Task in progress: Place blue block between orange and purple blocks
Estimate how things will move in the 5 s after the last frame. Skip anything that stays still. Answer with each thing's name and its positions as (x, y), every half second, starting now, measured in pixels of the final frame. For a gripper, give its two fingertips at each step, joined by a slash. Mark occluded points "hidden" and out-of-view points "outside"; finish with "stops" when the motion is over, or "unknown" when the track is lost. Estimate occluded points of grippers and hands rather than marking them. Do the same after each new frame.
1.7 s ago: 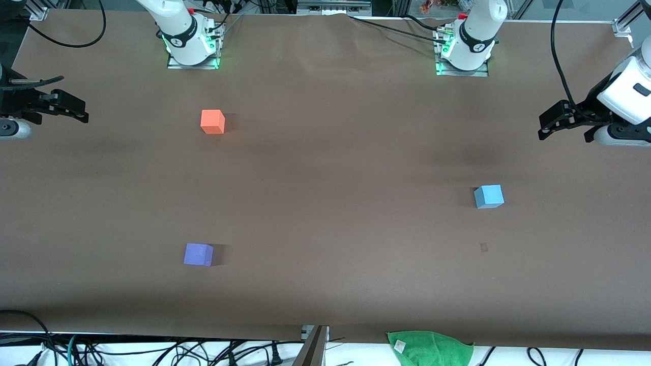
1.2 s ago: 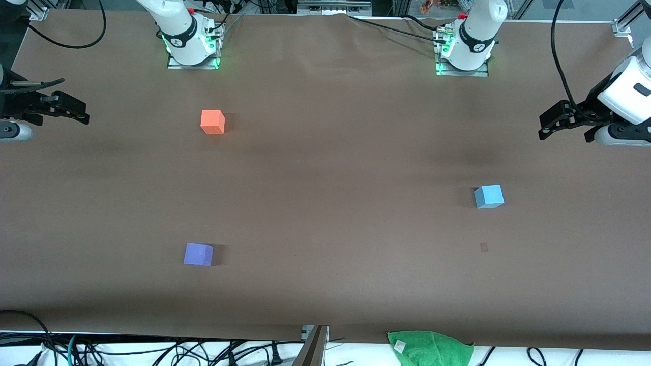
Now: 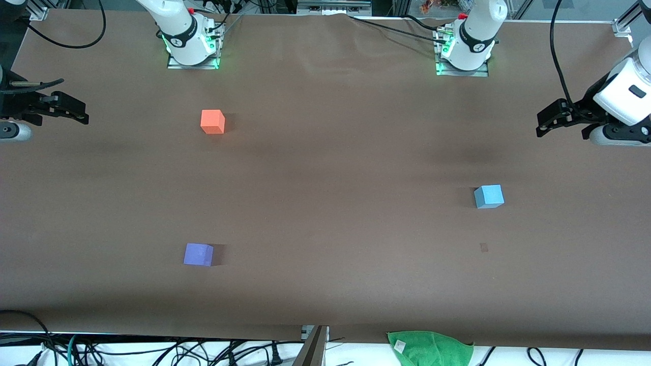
light blue block: (489, 196) (489, 196) (489, 196) (489, 196) (489, 196) (489, 196) (488, 197) (464, 190) (442, 184) hidden hidden
robot's left gripper: (539, 133)/(581, 134) (543, 140)/(582, 139) (505, 162)/(537, 159) (484, 179)/(512, 174) (474, 186)/(500, 181) (478, 193)/(503, 189) (478, 199)/(498, 196) (477, 200)/(493, 198) (420, 181)/(439, 180) (321, 155)/(339, 152) (299, 168)/(315, 165)

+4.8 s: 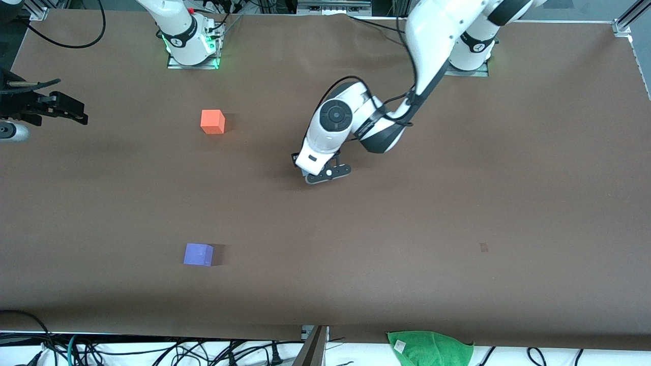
robot's left gripper: (303, 164)/(319, 160) (294, 167)/(310, 164) (286, 173)/(313, 170) (324, 185)/(355, 180) (400, 155)/(438, 152) (501, 135)/(541, 136) (531, 136)/(568, 136) (534, 129)/(571, 130) (541, 131)/(581, 132) (551, 133)/(592, 134) (551, 134)/(592, 134)
robot's right gripper: (42, 122)/(85, 121) (47, 125)/(88, 123) (60, 135)/(98, 134) (74, 151)/(112, 149) (147, 171)/(183, 166) (228, 183)/(260, 176) (271, 181)/(300, 174) (289, 177)/(316, 171) (286, 175)/(312, 169) stops

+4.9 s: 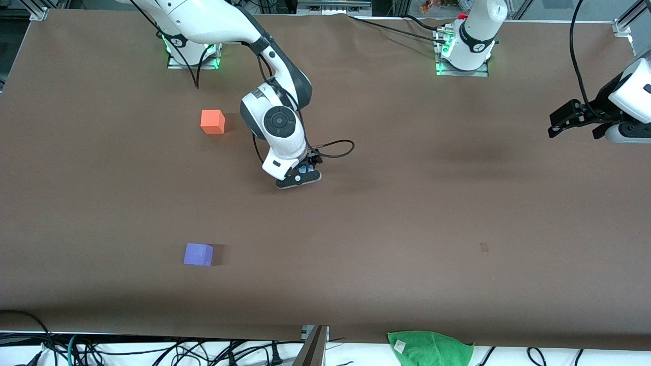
light blue block: (303, 168) hidden hidden hidden hidden (285, 173) (218, 190) (203, 188) stops
robot's right gripper: (285, 172)/(312, 166) (292, 162)/(318, 157) (287, 165)/(313, 160) (288, 166)/(314, 161) (293, 167)/(310, 164) (272, 176)/(290, 174) (202, 188)/(221, 187) (190, 186)/(208, 186) (191, 185)/(209, 185) (168, 182)/(198, 182) (120, 171)/(155, 169)

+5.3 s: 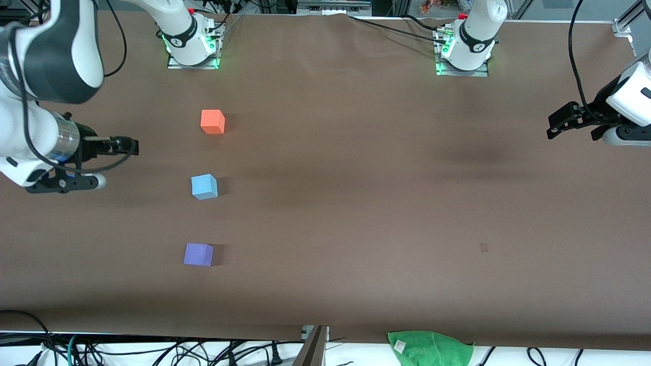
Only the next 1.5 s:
robot's right gripper: (98, 154)/(136, 152) (83, 133)/(121, 129) (62, 120)/(103, 116) (57, 115)/(98, 112)

